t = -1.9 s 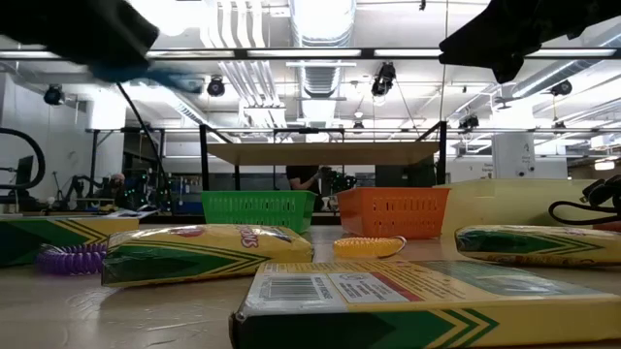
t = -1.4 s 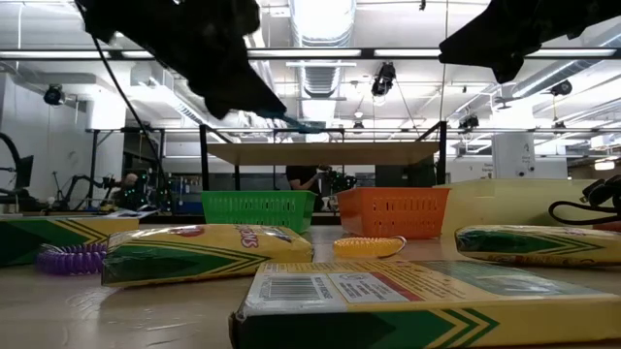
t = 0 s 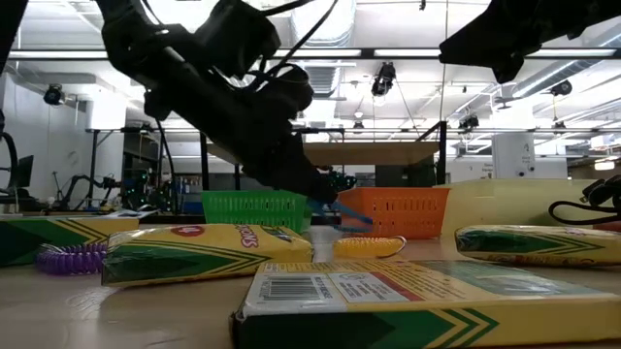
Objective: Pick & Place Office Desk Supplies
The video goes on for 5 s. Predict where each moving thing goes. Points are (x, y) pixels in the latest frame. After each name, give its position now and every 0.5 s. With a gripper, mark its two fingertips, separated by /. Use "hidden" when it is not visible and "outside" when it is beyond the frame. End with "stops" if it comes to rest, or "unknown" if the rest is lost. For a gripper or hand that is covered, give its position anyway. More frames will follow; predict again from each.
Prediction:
light blue coil bracelet: (340, 215) (340, 220) (340, 232) (339, 238) stops
robot's left gripper: (327, 190)/(327, 190) (324, 194)/(325, 194) (324, 195)/(325, 193) (310, 107)/(308, 98) (217, 21)/(206, 9) (156, 40)/(141, 28) (148, 44)/(132, 32) stops
robot's right gripper: (439, 51)/(438, 59) (439, 51)/(438, 59) (439, 51)/(438, 59) (439, 51)/(438, 59) (439, 52)/(438, 58) (439, 52)/(438, 59) (439, 52)/(438, 58) (439, 52)/(438, 58) (439, 53)/(439, 58) (439, 53)/(438, 57) (434, 36)/(434, 41)

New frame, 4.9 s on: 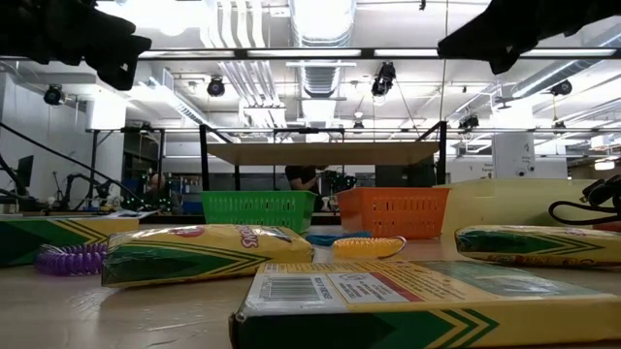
light blue coil bracelet: (339, 238) (339, 238) (339, 238) (339, 238) (339, 238) (339, 238) (339, 238) (337, 226) (328, 162) (379, 100) (459, 113)
robot's left gripper: (148, 45)/(132, 31) (148, 45)/(132, 31) (148, 45)/(132, 31) (147, 51)/(131, 37) (139, 82)/(123, 72) (123, 122)/(105, 114) stops
robot's right gripper: (437, 48)/(437, 52) (431, 31)/(426, 33) (379, 112)/(375, 113) (362, 182)/(350, 175) (358, 224)/(350, 218) (360, 249)/(353, 242) (360, 247)/(357, 244) (345, 222)/(344, 222) (317, 148)/(317, 148) (372, 73)/(372, 73) (479, 108)/(479, 108)

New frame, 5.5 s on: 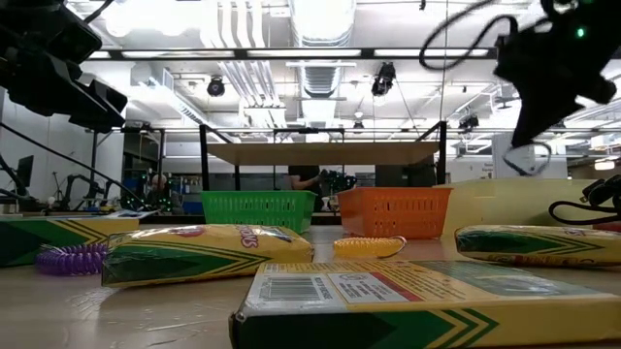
robot's right gripper: (516, 145)/(516, 145) (519, 184)/(519, 184) (510, 191)/(518, 191) (502, 190)/(520, 190) (492, 178)/(509, 179) (425, 87)/(432, 95) outside (442, 7)/(432, 20) (451, 15)/(441, 37) (457, 33)/(448, 55) (501, 127)/(492, 146)

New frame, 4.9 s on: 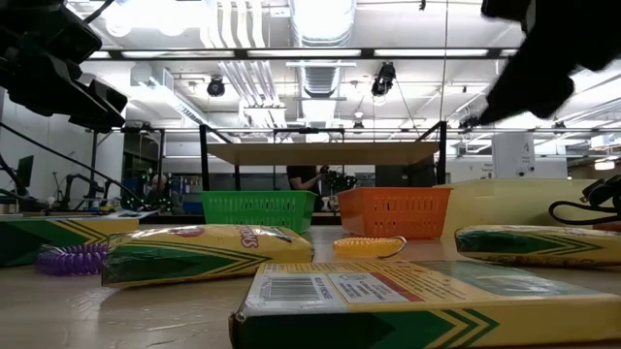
yellow and green wrapped crayon pack: (542, 245) (542, 245) (539, 244) (497, 199) (446, 143) (395, 86) (394, 138) (393, 179) hidden hidden hidden
robot's right gripper: (489, 106)/(480, 126) (559, 222)/(540, 227) (565, 264)/(545, 259) (566, 266)/(550, 262) (512, 191)/(505, 194) (392, 95)/(400, 99) (380, 137)/(388, 138) (392, 192)/(401, 193) (388, 200)/(398, 202) (381, 198)/(398, 202) (377, 187)/(392, 192)

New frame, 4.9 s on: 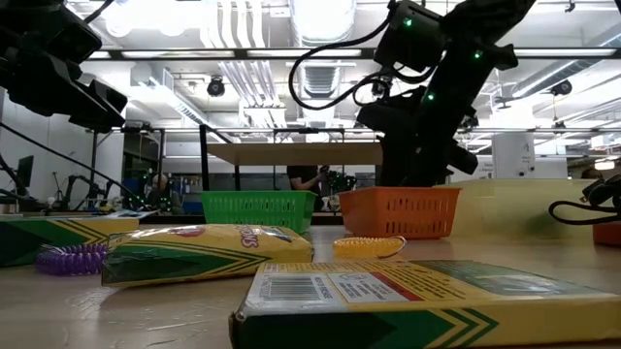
yellow and green wrapped crayon pack: (207, 254) (207, 254) (207, 254) (207, 254) (206, 254) (206, 255) (206, 255) (209, 253) (211, 251) (201, 190) (258, 78)
robot's right gripper: (381, 197)/(397, 201) (367, 107)/(374, 117) (360, 24)/(355, 32) (311, 28)/(300, 33) (240, 90)/(231, 98) (206, 192)/(197, 188) (237, 242)/(223, 231) (243, 248)/(232, 239) (244, 249)/(235, 242) (235, 215)/(229, 213) (258, 49)/(263, 60)

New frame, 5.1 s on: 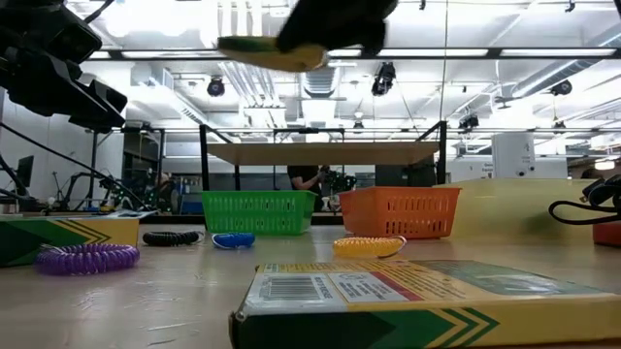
yellow and green wrapped crayon pack: (273, 53) (332, 111) (391, 170) (394, 188) hidden hidden hidden hidden hidden hidden hidden
robot's right gripper: (281, 50)/(288, 59) (376, 92)/(387, 96) (387, 166)/(399, 167) (381, 188)/(398, 192) (373, 183)/(397, 189) (339, 107)/(360, 116) (300, 47)/(311, 51) (263, 155)/(254, 124) (209, 138)/(201, 106) (178, 155)/(171, 129) (140, 202)/(133, 172)

